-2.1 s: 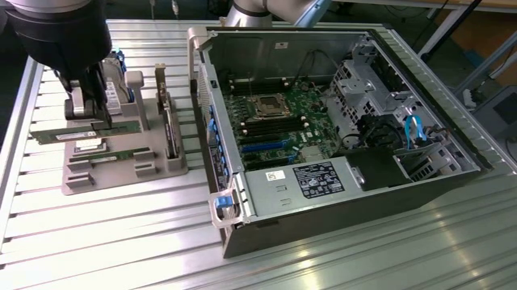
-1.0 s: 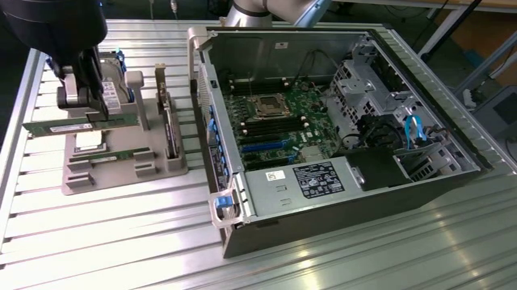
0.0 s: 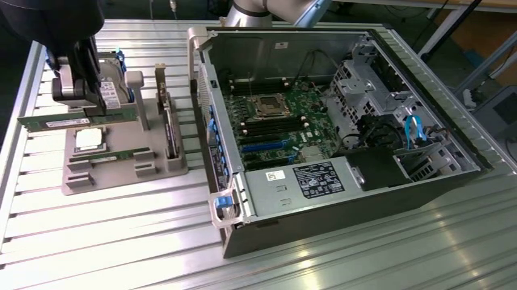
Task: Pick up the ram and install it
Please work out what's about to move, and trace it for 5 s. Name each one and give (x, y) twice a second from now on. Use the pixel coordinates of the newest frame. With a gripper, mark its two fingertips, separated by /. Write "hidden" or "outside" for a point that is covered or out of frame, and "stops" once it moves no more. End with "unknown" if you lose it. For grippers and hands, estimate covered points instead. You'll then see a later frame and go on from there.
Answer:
green RAM stick: (79, 120) (77, 117) (74, 114) (72, 110) (72, 110) (76, 110) (78, 109) (76, 105) (75, 103) (79, 103) (90, 102)
gripper: (73, 122)/(73, 123) (71, 118)/(71, 119) (71, 118)/(71, 119) (68, 114)/(68, 115) (67, 112)/(67, 114) (72, 112)/(72, 113) (74, 112)/(74, 113) (72, 109)/(72, 110) (71, 106)/(70, 107) (73, 106)/(73, 107) (80, 105)/(80, 106)

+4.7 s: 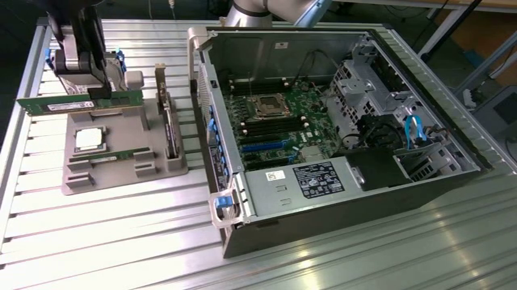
green RAM stick: (81, 103) (96, 102) (111, 101) (127, 100) (142, 99) (158, 97) (176, 96) (192, 95) (206, 94) (218, 93) (230, 92)
gripper: (76, 105)/(76, 106) (83, 105)/(83, 106) (98, 104)/(98, 105) (117, 103)/(117, 104) (133, 101)/(133, 102) (152, 100)/(152, 101) (164, 99)/(164, 100) (185, 98)/(185, 99) (199, 97)/(199, 98) (210, 96)/(210, 97) (222, 95)/(222, 96)

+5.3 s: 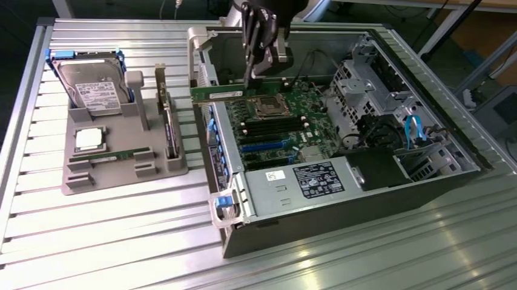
green RAM stick: (237, 92) (247, 91) (258, 90) (272, 89) (280, 88) (288, 87) (289, 85) (287, 81) (286, 78) (284, 75) (283, 73)
gripper: (228, 95)/(228, 96) (239, 94)/(239, 95) (251, 93)/(251, 94) (265, 92)/(265, 93) (277, 92)/(278, 92) (287, 91)/(287, 92) (286, 90)/(287, 91) (284, 86)/(285, 86) (282, 81)/(282, 81) (281, 78)/(281, 78) (280, 75)/(280, 76)

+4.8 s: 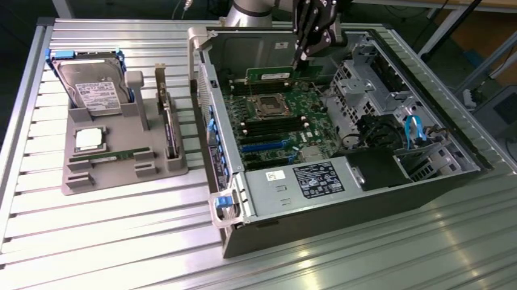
green RAM stick: (284, 73) (283, 72) (284, 70) (290, 69) (295, 69) (299, 69) (298, 69) (298, 69) (297, 69) (296, 73) (294, 77)
gripper: (280, 76)/(280, 77) (279, 74)/(279, 74) (279, 72)/(279, 73) (284, 72)/(285, 73) (294, 72)/(294, 72) (295, 72)/(296, 72) (295, 72)/(295, 73) (295, 71)/(295, 72) (294, 72)/(294, 72) (293, 75)/(293, 75) (291, 79)/(292, 80)

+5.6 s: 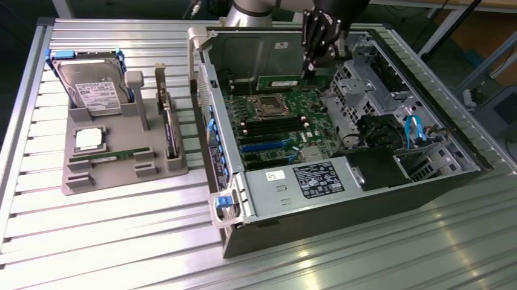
green RAM stick: (292, 81) (291, 85) (290, 89) (288, 93) (287, 97) (285, 101) (285, 104) (284, 105) stops
gripper: (289, 84)/(290, 84) (288, 88)/(288, 88) (286, 93)/(287, 93) (285, 96)/(285, 96) (284, 99)/(284, 100) (282, 104)/(282, 104) (281, 107)/(281, 107) stops

